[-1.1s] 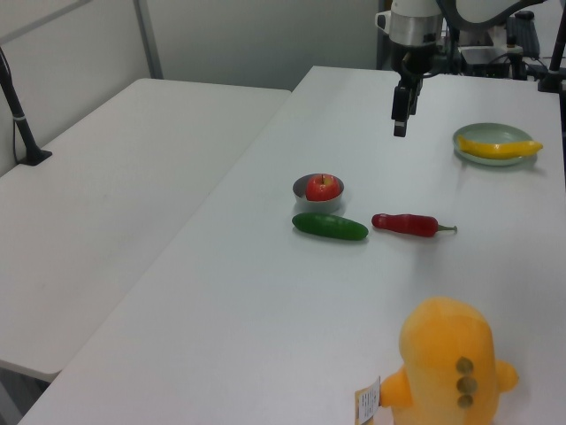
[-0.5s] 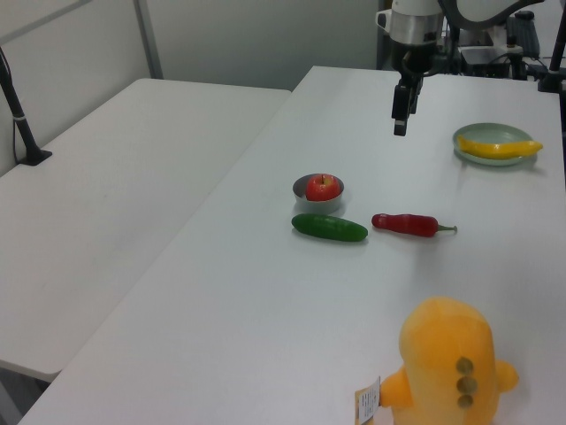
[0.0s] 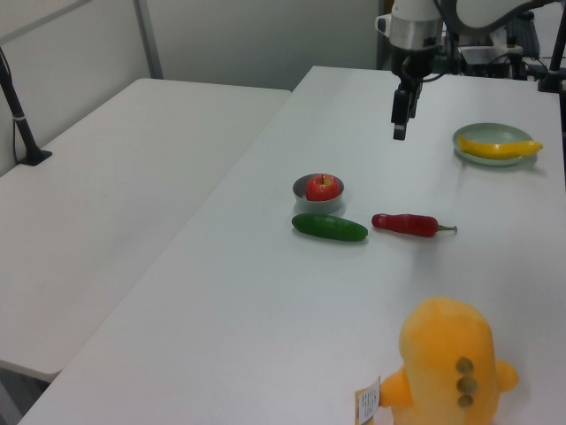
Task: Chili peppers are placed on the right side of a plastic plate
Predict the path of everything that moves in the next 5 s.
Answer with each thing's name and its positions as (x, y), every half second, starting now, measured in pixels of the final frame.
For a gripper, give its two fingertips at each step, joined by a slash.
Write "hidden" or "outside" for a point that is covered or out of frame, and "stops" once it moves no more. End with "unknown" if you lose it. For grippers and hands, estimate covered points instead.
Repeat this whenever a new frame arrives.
red chili pepper: (409, 225) (409, 225) (409, 225) (409, 225) (409, 225) (405, 223) (402, 215) (398, 189) (384, 159) (400, 130) (443, 108)
gripper: (410, 119)/(400, 139) (414, 147)/(406, 169) (415, 184)/(409, 207) (414, 201)/(408, 225) (415, 216)/(412, 236) (410, 225)/(409, 236) (407, 217)/(405, 228) (402, 189)/(399, 200) (388, 161)/(384, 170) (403, 133)/(400, 142) (450, 107)/(449, 115)

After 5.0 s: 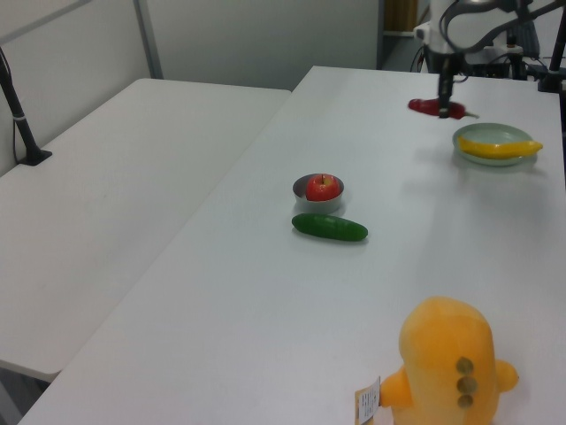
red chili pepper: (440, 109) (477, 93) (493, 100) (495, 108) (498, 114) (501, 120) stops
gripper: (446, 109)/(445, 117) (482, 93)/(483, 101) (497, 101)/(499, 108) (501, 107)/(502, 115) (500, 109)/(501, 120) (496, 100)/(497, 118) (469, 86)/(459, 104) (419, 91)/(404, 107) (387, 126)/(373, 144) (385, 141)/(375, 161) (399, 134)/(389, 154)

